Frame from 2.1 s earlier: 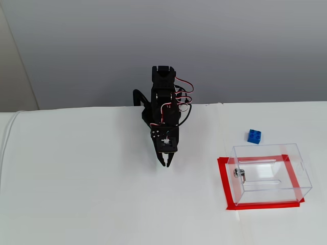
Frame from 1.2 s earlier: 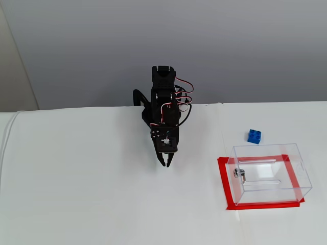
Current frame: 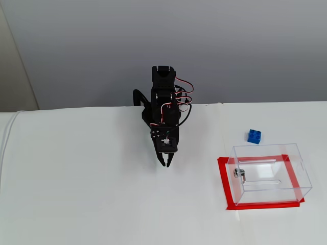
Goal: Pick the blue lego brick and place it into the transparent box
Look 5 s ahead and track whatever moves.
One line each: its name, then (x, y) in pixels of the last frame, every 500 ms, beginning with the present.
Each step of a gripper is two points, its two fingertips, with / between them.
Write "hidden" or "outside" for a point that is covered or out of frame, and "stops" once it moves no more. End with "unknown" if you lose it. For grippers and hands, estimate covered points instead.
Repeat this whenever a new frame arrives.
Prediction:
black gripper: (165, 166)/(168, 166) (165, 166)/(168, 166) (165, 166)/(168, 166) (165, 166)/(168, 166) (165, 166)/(168, 166) (165, 164)/(169, 165) (167, 160)/(170, 161) (186, 150)/(189, 150) (206, 140)/(209, 139) (226, 132)/(228, 129) (244, 135)/(246, 123)

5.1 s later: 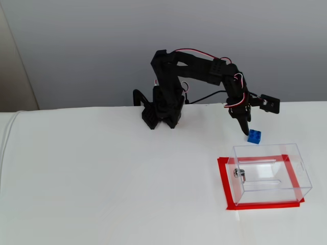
blue lego brick: (254, 136) (254, 136) (254, 136) (254, 136) (254, 136) (254, 137) (254, 137) (262, 131) (275, 123) (288, 114) (294, 106)
black gripper: (248, 135)/(250, 122) (256, 136)/(258, 122) (256, 138)/(258, 124) (253, 140)/(255, 127) (250, 143)/(253, 130) (252, 145)/(255, 132) (252, 145)/(256, 133) (260, 139)/(263, 129) (273, 130)/(275, 120) (286, 121)/(287, 112) (293, 115)/(295, 104)

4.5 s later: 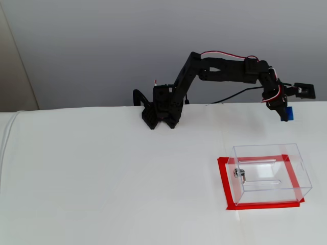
blue lego brick: (288, 114) (294, 106) (289, 112) (278, 130) (276, 142) (274, 153) (268, 166) (264, 178) stops
black gripper: (286, 121)/(287, 112) (293, 115)/(295, 104) (286, 120)/(290, 107) (273, 139)/(279, 124) (270, 150)/(277, 135) (270, 153)/(277, 141) (271, 149)/(276, 142) (266, 144)/(270, 141) (232, 136)/(236, 135) (191, 143)/(195, 143) (176, 159)/(180, 159)

